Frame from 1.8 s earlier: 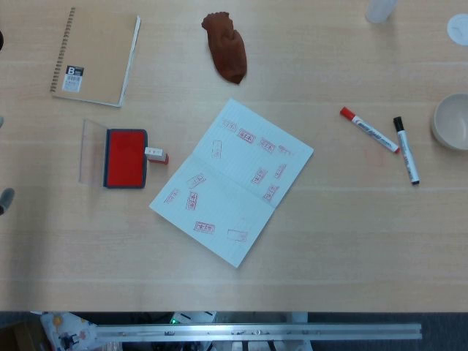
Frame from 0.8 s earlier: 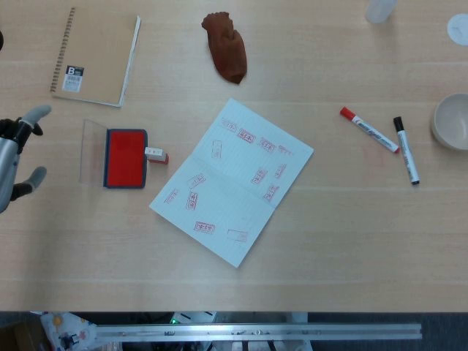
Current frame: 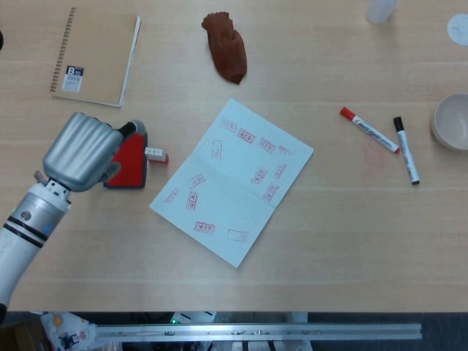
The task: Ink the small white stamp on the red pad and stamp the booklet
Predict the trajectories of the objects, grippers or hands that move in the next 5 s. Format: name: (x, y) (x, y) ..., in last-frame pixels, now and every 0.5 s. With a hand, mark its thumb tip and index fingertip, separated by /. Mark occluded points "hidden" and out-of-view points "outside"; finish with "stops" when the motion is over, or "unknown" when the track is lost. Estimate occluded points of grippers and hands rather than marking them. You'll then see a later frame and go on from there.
five-fingered robot hand: (118, 165)/(143, 130) (139, 161)/(164, 128) (145, 161)/(163, 134) (147, 164)/(159, 139) (152, 165)/(165, 144) (153, 164)/(162, 146) (153, 163)/(161, 148) stops

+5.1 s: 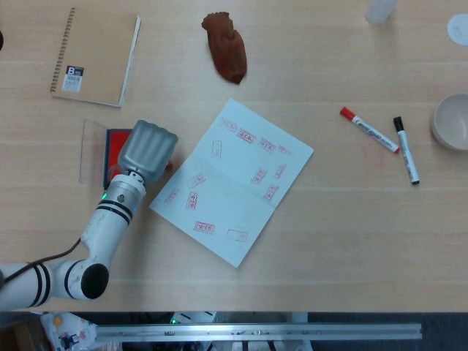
small white stamp: (160, 159) (153, 152) hidden hidden hidden hidden hidden hidden hidden hidden hidden
five-fingered robot hand: (156, 163)/(164, 151) (148, 156)/(156, 144) (131, 154)/(139, 142) (131, 155)/(140, 143) (133, 153)/(142, 142) (134, 153)/(143, 141) (144, 159)/(154, 147) (177, 179)/(189, 169) (200, 197)/(213, 187) (200, 203)/(213, 193) (201, 204)/(214, 195)

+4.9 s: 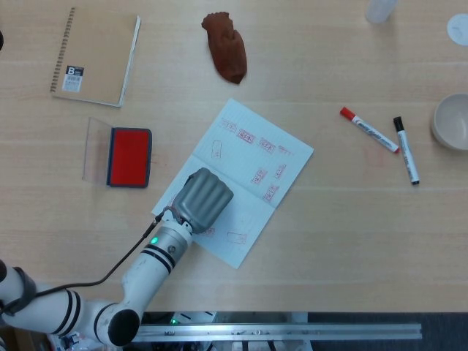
five-fingered robot hand: (201, 205)/(214, 195) (202, 203)/(214, 194) (203, 203)/(215, 194) (192, 191)/(205, 182) (178, 173)/(190, 163) (171, 159)/(183, 148) (173, 146)/(185, 136) (169, 136)/(180, 126) (162, 139)/(172, 129) (159, 145)/(184, 116) (136, 142)/(152, 103)

